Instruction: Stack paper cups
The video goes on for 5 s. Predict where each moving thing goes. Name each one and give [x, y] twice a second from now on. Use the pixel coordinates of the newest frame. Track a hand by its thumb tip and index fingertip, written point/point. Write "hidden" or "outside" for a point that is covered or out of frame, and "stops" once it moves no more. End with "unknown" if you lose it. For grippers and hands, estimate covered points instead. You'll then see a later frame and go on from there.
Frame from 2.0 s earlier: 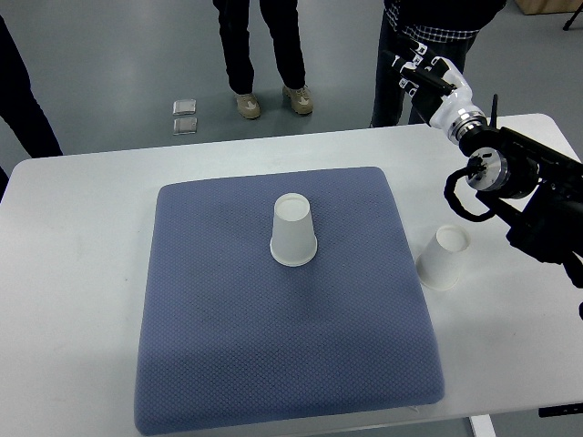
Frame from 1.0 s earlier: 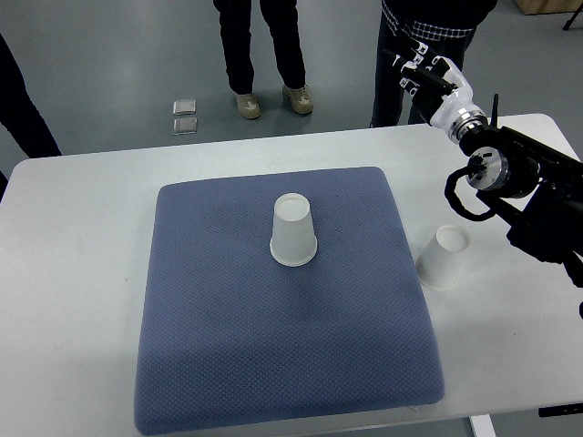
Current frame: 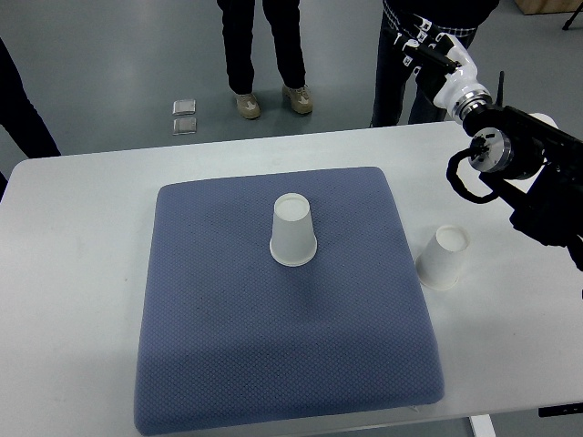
white and black robot hand: [390, 41]/[404, 14] [397, 49]/[402, 13] [418, 74]/[412, 35] [462, 125]/[438, 91] [477, 176]/[445, 147] [473, 226]/[438, 203] [467, 253]/[433, 234] [462, 266]/[428, 247] [462, 273]/[430, 254] [461, 272]/[430, 255] [455, 266]/[429, 253]

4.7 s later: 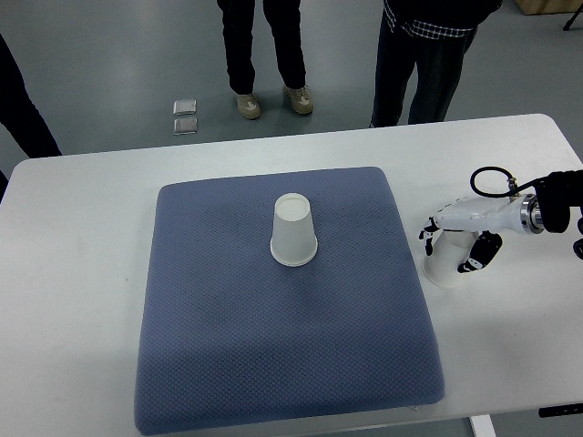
white paper cup: [450, 255] [449, 250] [417, 216] [376, 176] [338, 166] [303, 178] [297, 180] [291, 182] [294, 191] [293, 210] [293, 226]
white and black robot hand: [458, 270]/[429, 255] [452, 264]/[430, 251] [420, 230]/[396, 219] [380, 189]/[354, 179] [343, 180]/[315, 171] [306, 192]/[279, 185] [300, 194]/[273, 186] [293, 196]/[268, 188] [299, 203]/[272, 194] [308, 205]/[272, 192] [313, 180]/[272, 159]

